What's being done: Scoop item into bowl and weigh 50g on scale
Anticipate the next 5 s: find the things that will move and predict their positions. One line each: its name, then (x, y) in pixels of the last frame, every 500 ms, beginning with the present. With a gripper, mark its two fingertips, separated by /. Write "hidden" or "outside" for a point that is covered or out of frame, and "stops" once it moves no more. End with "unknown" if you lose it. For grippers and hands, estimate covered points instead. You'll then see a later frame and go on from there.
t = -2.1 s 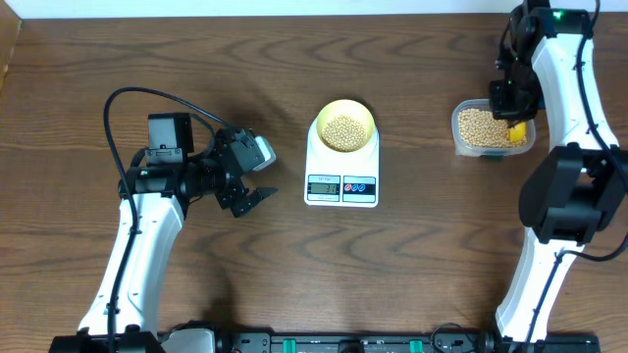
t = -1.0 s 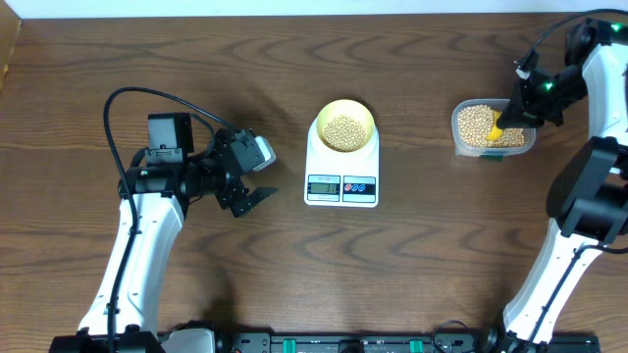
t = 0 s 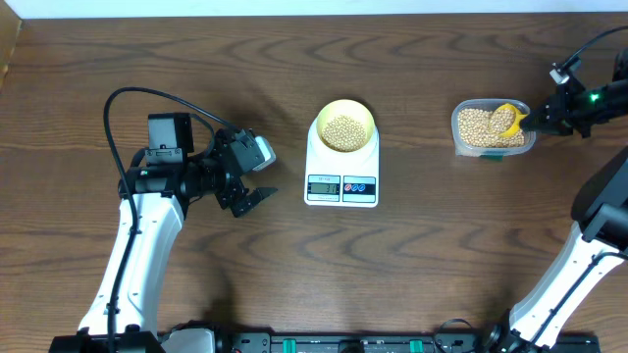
yellow measuring scoop: (510, 121) (510, 112) (508, 103) (503, 92) (455, 97) (407, 102) (365, 108) (349, 118) (346, 115) (350, 113) (354, 109)
robot's right gripper: (523, 126)/(523, 126) (526, 120)/(526, 120) (524, 112)/(524, 112) (517, 102)/(517, 102) (464, 94)/(464, 94) (411, 103)/(411, 103) (379, 117)/(379, 117) (367, 123)/(367, 123) (361, 117)/(361, 117) (363, 117)/(363, 117) (367, 114)/(367, 114)

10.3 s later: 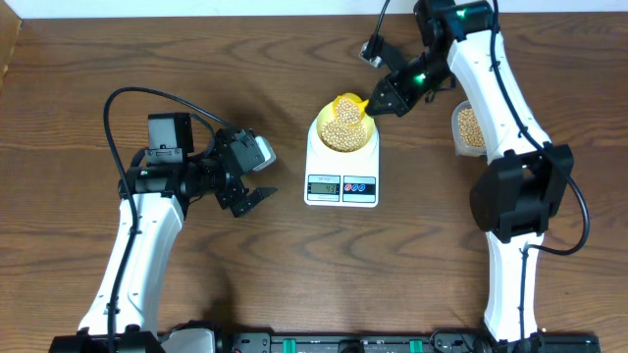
yellow measuring scoop: (351, 109) (354, 104) (359, 97) (362, 92) (361, 94) (362, 96) (346, 112) (352, 108) (353, 106) (352, 106) (347, 108)
robot's right gripper: (369, 111)/(369, 111) (370, 108)/(370, 108) (382, 98)/(382, 98) (380, 96)/(380, 96) (380, 97)/(380, 97) (380, 100)/(380, 100) (364, 114)/(364, 114) (368, 111)/(368, 111) (369, 108)/(369, 108) (368, 108)/(368, 108) (363, 112)/(363, 112)

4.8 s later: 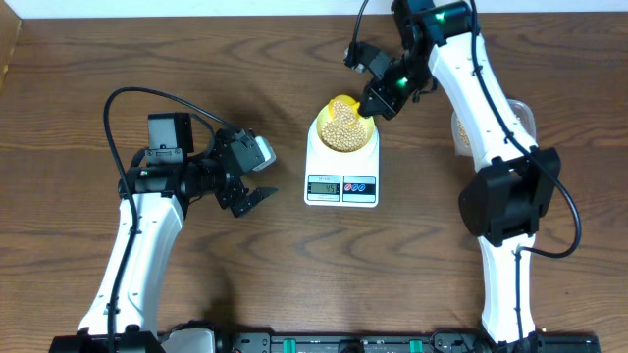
yellow measuring scoop: (346, 109) (352, 104) (371, 88) (374, 84) (375, 83) (369, 91) (362, 100) (358, 102) (359, 101) (365, 96) (382, 81)
robot's right gripper: (362, 113)/(362, 113) (369, 106)/(369, 106) (390, 93)/(390, 93) (395, 87)/(395, 87) (396, 88)/(396, 88) (388, 95)/(388, 95) (379, 105)/(379, 105) (371, 109)/(371, 109) (372, 106)/(372, 106) (384, 98)/(384, 98) (400, 86)/(400, 86)

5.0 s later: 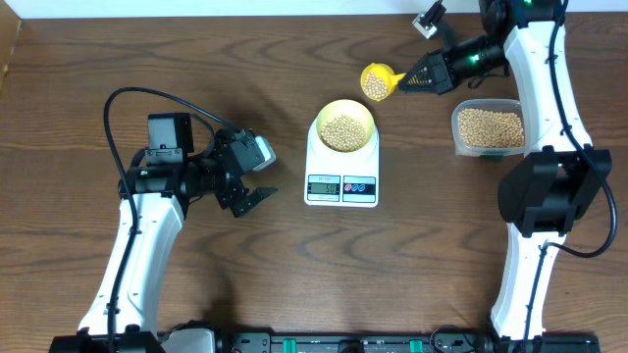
yellow measuring scoop: (382, 81) (387, 77) (426, 67) (493, 66) (524, 84) (511, 101) (510, 113) (504, 118) (498, 116) (510, 109) (530, 102)
robot's right gripper: (400, 86)/(400, 86) (400, 86)/(400, 86) (447, 74)/(447, 74) (523, 73)/(523, 73) (540, 89)/(540, 89) (520, 104)/(520, 104) (516, 116)/(516, 116) (504, 117)/(504, 117) (488, 115)/(488, 115) (491, 110)/(491, 110) (528, 104)/(528, 104)

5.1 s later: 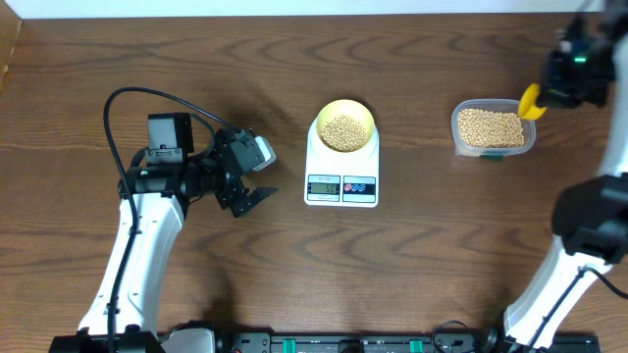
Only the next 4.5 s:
yellow measuring scoop: (534, 101) (545, 89) (530, 89) (517, 90) (513, 103) (514, 115) (514, 120) (509, 121) (512, 124) (513, 129)
robot's right gripper: (543, 101)/(543, 101) (554, 94)/(554, 94) (541, 95)/(541, 95) (527, 102)/(527, 102) (517, 110)/(517, 110) (525, 120)/(525, 120) (524, 116)/(524, 116) (509, 119)/(511, 122) (511, 125)/(522, 143) (514, 131)/(533, 158)

